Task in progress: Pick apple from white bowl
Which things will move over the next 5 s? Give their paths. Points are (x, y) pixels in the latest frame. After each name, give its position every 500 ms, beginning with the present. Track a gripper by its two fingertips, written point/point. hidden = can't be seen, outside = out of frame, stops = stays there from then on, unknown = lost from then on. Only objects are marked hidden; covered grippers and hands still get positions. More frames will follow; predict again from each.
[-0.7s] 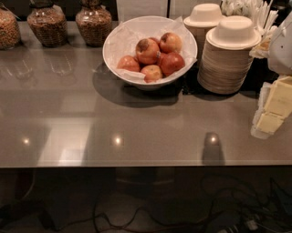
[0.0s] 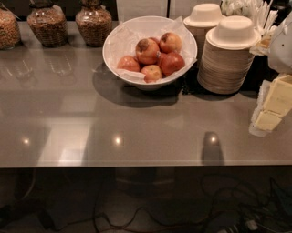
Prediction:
robot gripper: (256, 133)/(251, 51) (236, 117)/(236, 38) (217, 101)/(222, 24) (198, 90)/(201, 17) (179, 78)/(181, 10) (166, 70)/(170, 9) (167, 70)/(171, 9) (160, 66)/(167, 4) (154, 61)/(161, 10) (150, 58)/(156, 20) (149, 62)/(155, 27)

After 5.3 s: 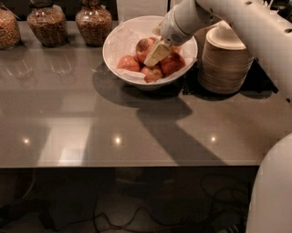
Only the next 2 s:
red apple with brown spot: (147, 51) (148, 50) (148, 50) (149, 48) (152, 44)
robot gripper: (148, 65)/(154, 31) (146, 63)/(150, 37) (145, 63)/(150, 38) (146, 62)/(151, 37) (150, 59)/(154, 30)

